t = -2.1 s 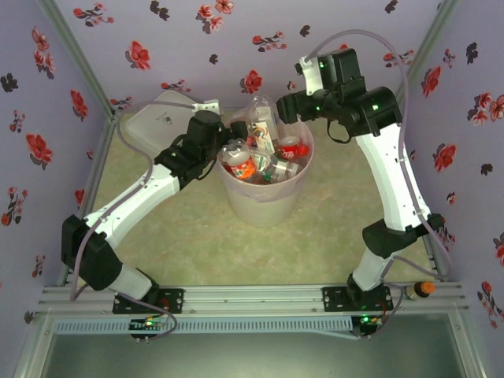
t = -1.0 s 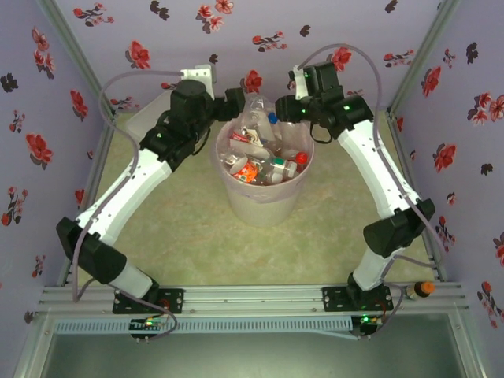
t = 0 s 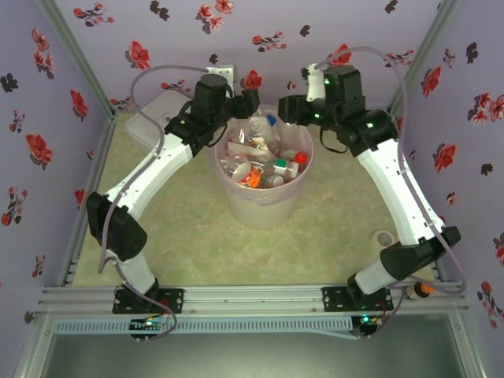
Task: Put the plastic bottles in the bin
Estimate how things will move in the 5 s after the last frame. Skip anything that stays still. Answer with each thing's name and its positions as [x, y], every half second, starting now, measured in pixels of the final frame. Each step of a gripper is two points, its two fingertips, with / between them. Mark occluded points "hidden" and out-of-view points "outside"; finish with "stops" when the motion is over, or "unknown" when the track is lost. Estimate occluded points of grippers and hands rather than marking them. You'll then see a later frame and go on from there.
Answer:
large clear bottle with red label: [247, 128] [245, 127] [244, 125] [243, 124] [239, 124] [229, 120] [228, 119] [232, 119] [244, 118] stops
clear bottle with green cap: [254, 156] [255, 157] [255, 158] [255, 158] [251, 156] [250, 151] [249, 148] [250, 146] [253, 143] [256, 147] [256, 151]
clear bottle with blue cap: [280, 134] [278, 133] [276, 133] [274, 132] [260, 128] [264, 122] [267, 122] [267, 123] [267, 125] [272, 128] hidden
clear bottle with orange label: [243, 172] [246, 173] [249, 174] [252, 176] [252, 174] [256, 168] [257, 166] [256, 166] [252, 168] [253, 173] [254, 173]
small cola bottle with red cap: [291, 156] [292, 156] [292, 157] [292, 158] [292, 156] [288, 148] [287, 146] [288, 148] [290, 153] [293, 160] [293, 160]
robot's left gripper: [236, 95]/[254, 94] [206, 97]/[227, 93] [200, 125]/[220, 120] [198, 124]/[218, 119] [194, 126]/[215, 121] [191, 130]/[211, 123] [193, 128]/[212, 121] [203, 101]/[223, 95] [215, 111]/[234, 106] [201, 108]/[224, 105] [204, 117]/[227, 115]
robot's right gripper: [280, 105]/[297, 103] [264, 115]/[273, 112] [293, 122]/[307, 121] [269, 130]/[296, 126] [280, 127]/[297, 125] [282, 118]/[294, 118] [279, 124]/[303, 121] [285, 120]/[297, 118] [278, 124]/[286, 122] [270, 122]/[285, 118] [244, 136]/[256, 131]

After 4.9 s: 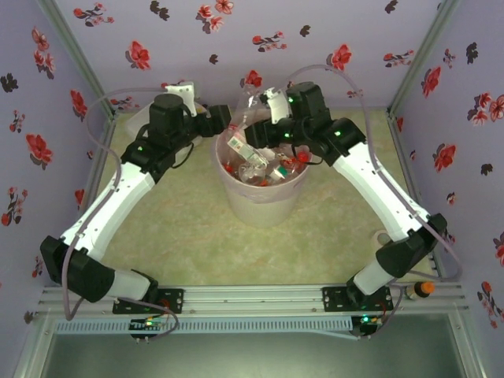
large clear bottle with red label: [244, 117] [244, 117] [243, 121] [241, 120] [242, 119] [244, 112] [251, 91] [278, 69] [289, 85] [273, 97] [252, 107]
clear bottle with green cap: [255, 150] [258, 155] [261, 157] [260, 156] [260, 157] [265, 153] [268, 152] [268, 152] [261, 158] [258, 161] [257, 161]
clear bottle with orange label: [253, 173] [257, 174] [257, 175] [257, 175] [257, 175] [257, 175] [256, 175] [256, 175] [259, 175] [262, 177] [263, 177]
robot's left gripper: [203, 111]/[226, 108] [210, 131]/[231, 128] [208, 127]/[231, 124] [211, 106]/[233, 104] [204, 143]/[225, 141] [201, 140]/[221, 137] [200, 137]/[220, 134] [206, 124]/[229, 123] [231, 116]/[260, 127] [210, 135]/[235, 138] [212, 138]/[235, 140]
robot's right gripper: [246, 133]/[259, 127] [251, 146]/[259, 141] [259, 131]/[273, 126] [263, 82]/[289, 83] [235, 94]/[255, 94] [242, 85]/[253, 82] [253, 58]/[266, 52] [287, 34]/[303, 29] [305, 53]/[320, 50] [277, 59]/[291, 54] [243, 82]/[255, 74]

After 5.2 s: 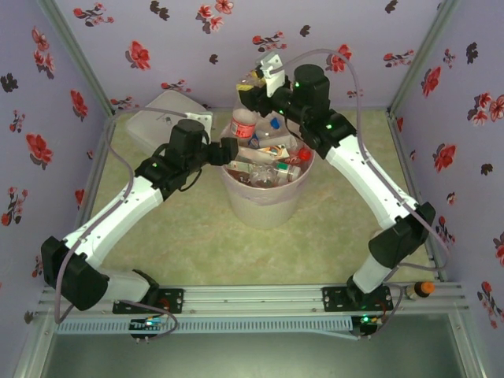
large clear bottle with red label: [247, 110] [244, 114] [242, 119] [241, 127] [241, 134] [242, 136] [247, 140] [250, 139] [260, 132] stops
clear bottle with green cap: [257, 161] [257, 161] [258, 162] [262, 164] [266, 166] [268, 167] stops
robot's left gripper: [211, 141]/[234, 142] [212, 142]/[234, 143] [211, 129]/[233, 129] [198, 122]/[220, 121] [200, 120]/[222, 118] [217, 98]/[238, 97] [228, 112]/[245, 113] [225, 112]/[243, 112] [184, 90]/[217, 91] [122, 179]/[151, 170] [130, 179]/[158, 173]
robot's right gripper: [239, 89]/[250, 79] [237, 100]/[247, 90] [236, 95]/[247, 85] [233, 116]/[243, 107] [231, 122]/[254, 103] [274, 97]/[307, 85] [293, 107]/[322, 104] [291, 109]/[319, 109] [342, 99]/[374, 108] [345, 163]/[374, 169] [340, 174]/[367, 178]

